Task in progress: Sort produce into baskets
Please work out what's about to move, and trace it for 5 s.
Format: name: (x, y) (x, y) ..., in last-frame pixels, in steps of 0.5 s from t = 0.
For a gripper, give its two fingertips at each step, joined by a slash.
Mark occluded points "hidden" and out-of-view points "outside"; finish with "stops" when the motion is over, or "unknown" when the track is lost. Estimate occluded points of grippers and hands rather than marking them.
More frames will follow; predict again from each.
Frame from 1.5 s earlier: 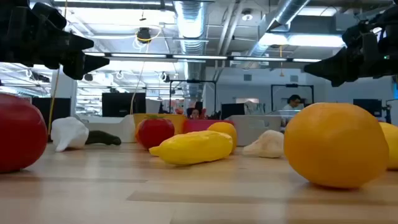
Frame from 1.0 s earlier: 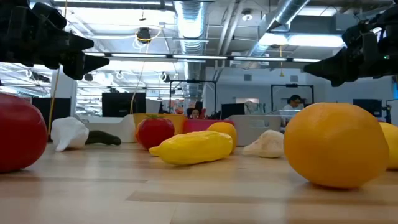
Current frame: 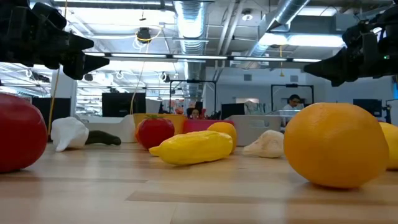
robot's right gripper: (305, 71)/(305, 72) (305, 68)/(304, 69) (304, 65)/(304, 68) (305, 59)/(303, 73) (314, 28)/(310, 46) (321, 45)/(322, 60) (344, 92)/(357, 97) (363, 110)/(377, 109) (374, 130)/(385, 123) (381, 142)/(389, 132) (374, 140)/(381, 131)

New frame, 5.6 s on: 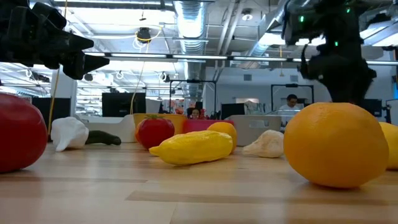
red tomato: hidden (310, 85) (288, 102) (291, 119) (291, 122) (291, 127) stops
robot's right gripper: (341, 111)/(354, 112) (304, 85)/(320, 85) (284, 104)/(298, 105) (287, 121)/(301, 120) (286, 122)/(301, 121) (285, 123)/(303, 121) (290, 103)/(305, 100) (283, 94)/(296, 97) (295, 83)/(303, 93) (344, 67)/(341, 81) outside

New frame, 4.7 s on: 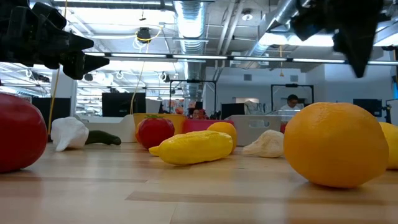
orange-red tomato: hidden hidden hidden hidden hidden hidden (382, 121) (345, 108) (309, 95) (300, 100) (306, 111)
robot's right gripper: (372, 64)/(369, 75) outside outside outside outside outside (357, 106)/outside (296, 73)/(321, 72) (290, 84)/(306, 77) (293, 100)/(310, 96) (299, 114)/(315, 108)

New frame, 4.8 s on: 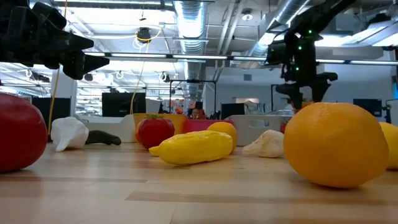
red tomato with green stem: (155, 133) (155, 133) (155, 133) (155, 133) (155, 133) (155, 133) (155, 133) (156, 132) (165, 125) (182, 106) (197, 79)
robot's left gripper: (108, 62)/(93, 46) (108, 62)/(93, 46) (108, 62)/(93, 46) (109, 41)/(96, 18) (131, 34)/(125, 15) (160, 73)/(150, 66) (165, 118)/(156, 124) (162, 133)/(154, 143) (164, 133)/(157, 140) (197, 98)/(193, 94) (216, 62)/(211, 45)
robot's right gripper: (300, 112)/(317, 107) (298, 114)/(316, 108) (295, 115)/(316, 109) (289, 112)/(308, 107) (260, 70)/(276, 72) (257, 63)/(269, 69) (253, 52)/(261, 65) (245, 67)/(254, 78) (227, 83)/(237, 90) (215, 71)/(222, 76) (217, 47)/(220, 35)

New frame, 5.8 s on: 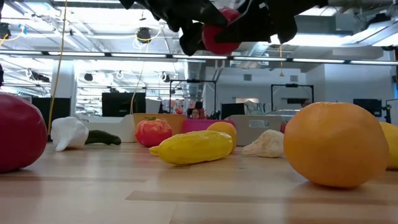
red tomato with green stem: (222, 35) (220, 38) (219, 40) (220, 44) (233, 58) (279, 83) (298, 112) (300, 119) hidden hidden hidden
robot's left gripper: (226, 46)/(225, 25) (224, 52)/(226, 28) (220, 57)/(222, 35) (217, 59)/(219, 38) (188, 82)/(184, 70) (186, 84)/(182, 75) (187, 83)/(183, 74) (186, 84)/(182, 78) (172, 90)/(167, 87) (150, 89)/(142, 84) (150, 75)/(142, 68)
robot's right gripper: (215, 41)/(219, 30) (215, 40)/(219, 30) (215, 41)/(220, 33) (214, 44)/(221, 38) (225, 63)/(235, 53) (275, 88)/(284, 78) (295, 118)/(303, 109) (296, 122)/(304, 113) (296, 123)/(305, 112) (296, 124)/(306, 112) (289, 116)/(299, 105)

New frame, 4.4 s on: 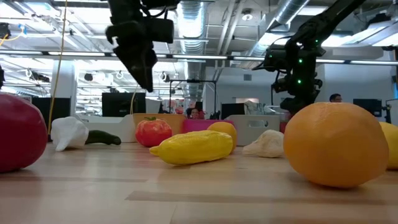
dark red tomato: (5, 133) (5, 133) (5, 133) (5, 133) (5, 133) (5, 133) (12, 130) (30, 123) (150, 77) (161, 62) (171, 48)
robot's left gripper: (150, 91)/(143, 87) (151, 80)/(142, 74) (131, 56)/(110, 37) (85, 39)/(37, 2) (39, 89)/outside (34, 103)/outside (37, 130)/outside (57, 122)/(1, 121) (162, 77)/(143, 73) (166, 42)/(164, 42) (173, 46)/(175, 46)
robot's right gripper: (296, 124)/(306, 113) (291, 119)/(301, 108) (274, 102)/(285, 93) (255, 90)/(267, 84) (246, 67)/(256, 68) (245, 49)/(253, 56) (244, 48)/(252, 56) (243, 45)/(251, 55) (238, 41)/(247, 53) (225, 16)/(232, 40) (187, 21)/(194, 53)

